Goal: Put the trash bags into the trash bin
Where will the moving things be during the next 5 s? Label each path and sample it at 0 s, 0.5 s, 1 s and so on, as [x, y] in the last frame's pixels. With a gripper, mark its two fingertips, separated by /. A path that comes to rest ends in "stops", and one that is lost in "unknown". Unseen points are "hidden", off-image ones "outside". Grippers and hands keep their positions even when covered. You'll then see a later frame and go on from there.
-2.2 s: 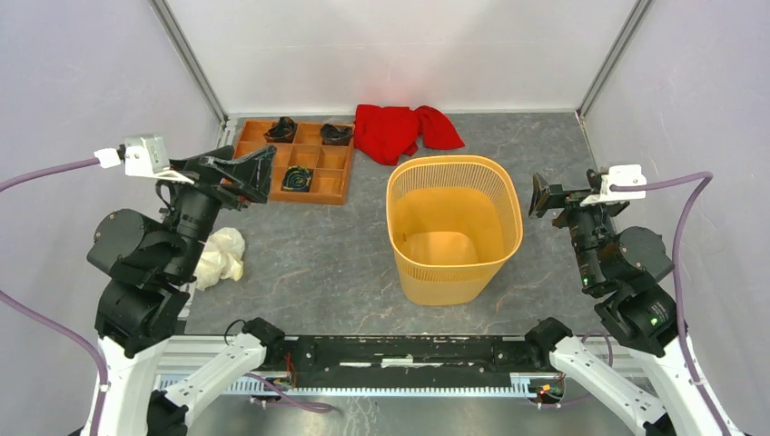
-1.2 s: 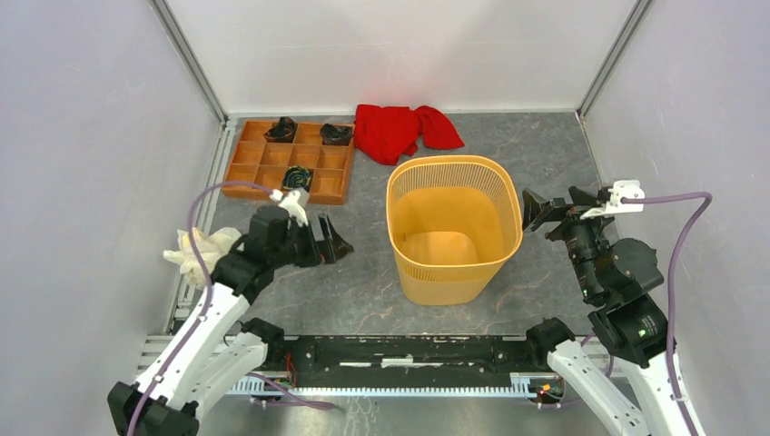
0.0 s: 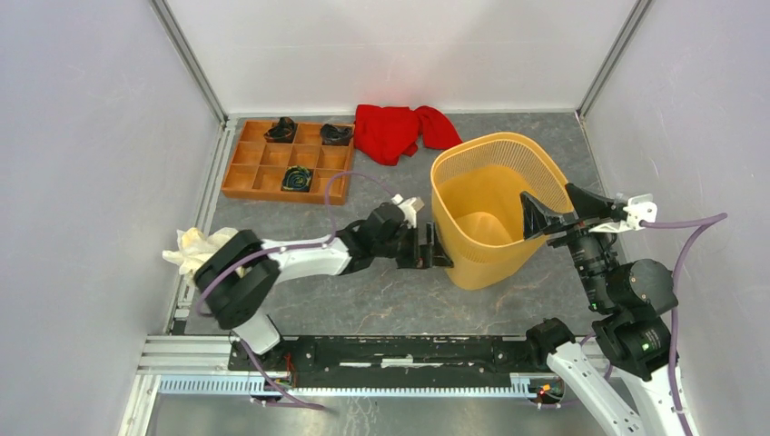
translucent white trash bag with yellow rim: [207, 255] [207, 255] [207, 255] [207, 255] [207, 255] [207, 255] [210, 252] [283, 246] [378, 240] [373, 243] [371, 247]
yellow plastic trash bin: [499, 208] [513, 200] stops
robot's left gripper: [429, 265]/[452, 264] [413, 254]/[441, 254] [259, 236]/[290, 220] [190, 237]/[207, 208] [191, 252]/[205, 222] [180, 259]/[191, 227] [196, 253]/[200, 243] [246, 213]/[246, 213] [349, 230]/[349, 230] [351, 236]/[351, 236] [346, 244]/[346, 244]
robot's right gripper: [523, 189]/[565, 181] [529, 189]/[572, 182] [518, 193]/[560, 186] [520, 194]/[561, 185] [521, 195]/[562, 185] [517, 192]/[558, 183] [526, 193]/[569, 185] [488, 204]/[524, 181] [440, 219]/[457, 188] [372, 268]/[391, 234] [368, 248]/[388, 220]

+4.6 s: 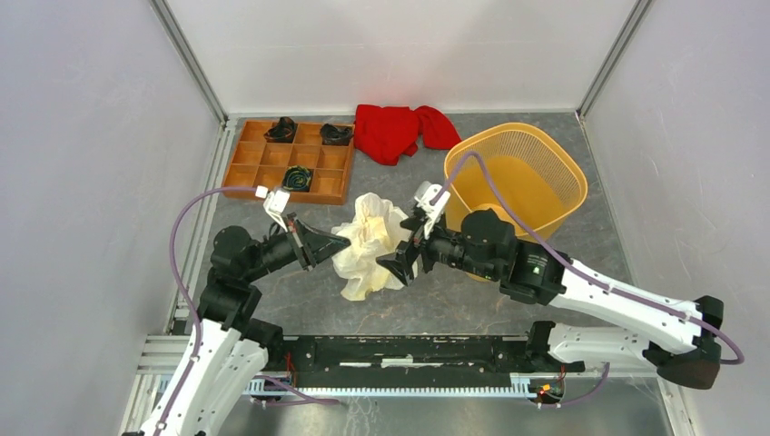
translucent white trash bag with yellow rim: [373, 246] [371, 247] [381, 236] [411, 250] [402, 244] [395, 246] [389, 252] [361, 250] [345, 258] [334, 262] [346, 260]
yellow plastic trash bin: [513, 200] [513, 200] [513, 200] [513, 200] [513, 200] [513, 200] [513, 200] [513, 200] [513, 200] [526, 194] [531, 191]
robot's left gripper: [349, 240]/[349, 240] [346, 244]/[346, 244] [327, 237]/[329, 239] [326, 229]/[343, 232] [338, 245]/[353, 246] [369, 259]/[387, 264] [364, 246]/[364, 246] [345, 239]/[345, 239] [324, 249]/[324, 249] [316, 249]/[316, 249] [330, 251]/[330, 251]
robot's right gripper: [377, 257]/[400, 224] [367, 248]/[383, 228] [409, 226]/[409, 226] [398, 222]/[398, 222] [390, 219]/[390, 219] [384, 211]/[384, 211] [389, 212]/[398, 213] [379, 251]/[402, 219] [382, 278]/[406, 248] [439, 250]/[465, 231] [412, 267]/[434, 245]

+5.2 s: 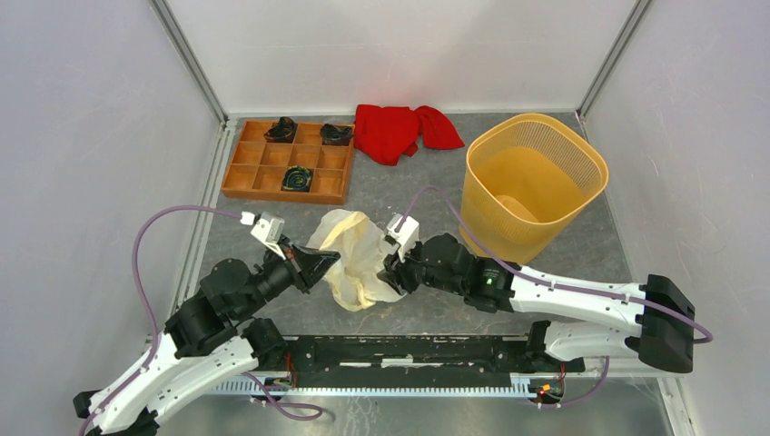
translucent white trash bag with yellow rim: [356, 259] [360, 253] [364, 247] [375, 232] [333, 174] [375, 233] [373, 236] [365, 240] stops
robot's left gripper: [340, 252]/[340, 252] [354, 253]/[354, 253] [352, 252]/[352, 252] [320, 248]/[320, 248] [296, 175]/[296, 175] [317, 252]/[317, 252] [323, 261]/[323, 261] [320, 257]/[320, 257] [318, 257]/[318, 257] [319, 258]/[319, 258] [318, 248]/[318, 248]
robot's right gripper: [379, 273]/[387, 262] [369, 289]/[376, 278] [371, 280]/[371, 280] [393, 245]/[393, 245] [382, 159]/[382, 159] [397, 259]/[397, 259] [411, 243]/[411, 243] [393, 271]/[411, 249] [358, 212]/[379, 181] [342, 206]/[348, 185] [343, 198]/[343, 198]

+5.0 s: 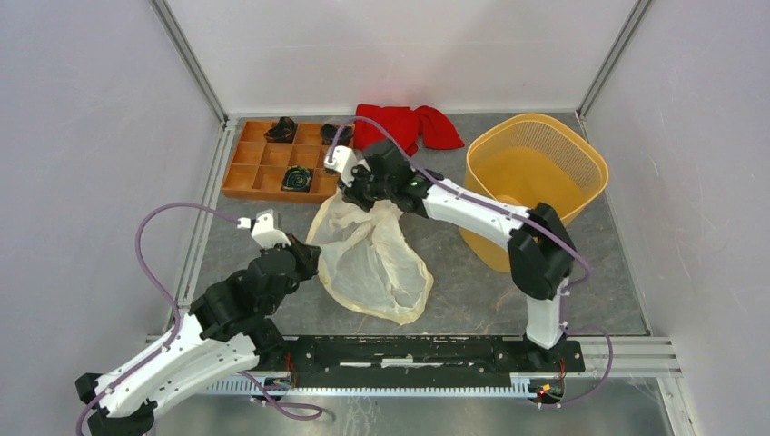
translucent white trash bag with yellow rim: [371, 242] [381, 227] [384, 224] [381, 218] [377, 149] [390, 101] [365, 140] [363, 126] [330, 172] [335, 196] [343, 213]
robot's left gripper: [318, 247]/[318, 247] [323, 186]/[324, 186] [309, 238]/[336, 231] [343, 259]/[348, 256] [304, 84]/[304, 84] [325, 223]/[325, 223] [269, 120]/[269, 120] [298, 226]/[298, 226] [261, 181]/[261, 181] [282, 191]/[282, 191] [316, 196]/[316, 196]
robot's right gripper: [346, 197]/[346, 197] [404, 176]/[404, 176] [424, 174]/[424, 174] [419, 185]/[419, 185] [403, 75]/[403, 75] [405, 199]/[405, 199] [431, 103]/[431, 103] [411, 240]/[411, 240] [409, 187]/[409, 187] [387, 203]/[387, 203] [387, 214]/[387, 214]

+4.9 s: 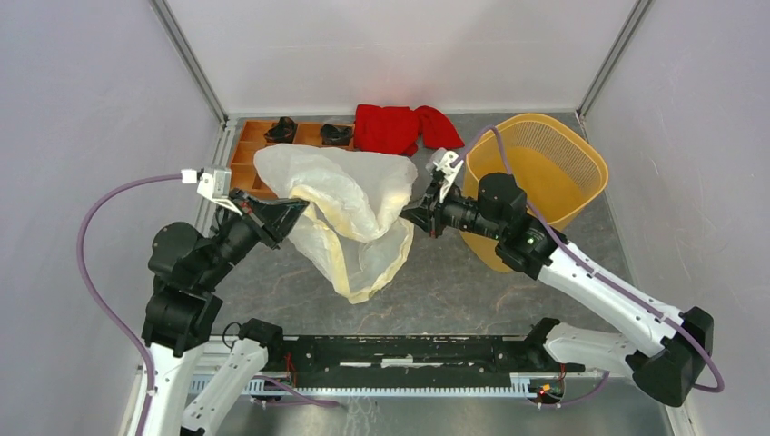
translucent white trash bag with yellow rim: [344, 212] [336, 223] [357, 241] [358, 240] [360, 237] [363, 235] [368, 220] [412, 140] [541, 109] [599, 122] [597, 141]
robot's left gripper: [309, 197]/[309, 197] [350, 194]/[350, 194] [355, 203]/[355, 203] [359, 210]/[359, 210] [360, 209]/[360, 209] [359, 205]/[359, 205] [343, 187]/[356, 189] [302, 169]/[325, 176] [384, 178]/[401, 182] [460, 178]/[487, 177] [468, 174]/[478, 172]
robot's right gripper: [396, 211]/[396, 211] [358, 225]/[359, 224] [373, 220]/[375, 218] [370, 212]/[373, 210] [354, 214]/[363, 209] [348, 223]/[364, 213] [375, 198]/[375, 198] [500, 89]/[500, 89] [651, 99]/[651, 99] [703, 118]/[703, 118] [682, 117]/[682, 117]

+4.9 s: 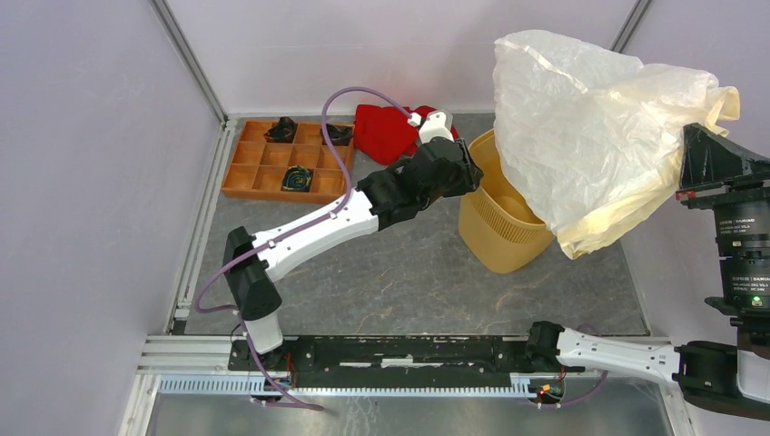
translucent white trash bag with yellow rim: [602, 137] [556, 162] [466, 176] [431, 178] [446, 181] [452, 194] [451, 198] [433, 194] [431, 199] [432, 197] [420, 193]
yellow plastic trash bin: [531, 193] [502, 219] [436, 213] [415, 216] stops
robot's left gripper: [468, 175]/[480, 172] [448, 177]/[448, 177] [375, 169]/[375, 169] [344, 176]/[356, 174] [307, 138]/[347, 139] [369, 116]/[403, 124] [422, 184]/[444, 191] [376, 150]/[402, 151] [369, 146]/[393, 149] [395, 185]/[416, 191] [329, 149]/[366, 158]
robot's right gripper: [689, 118]/[689, 118] [615, 116]/[615, 116] [485, 141]/[485, 141] [498, 149]/[498, 149] [499, 150]/[499, 150] [531, 165]/[531, 165] [497, 130]/[497, 130] [463, 132]/[463, 132] [462, 139]/[462, 139] [442, 132]/[442, 132] [432, 133]/[432, 133]

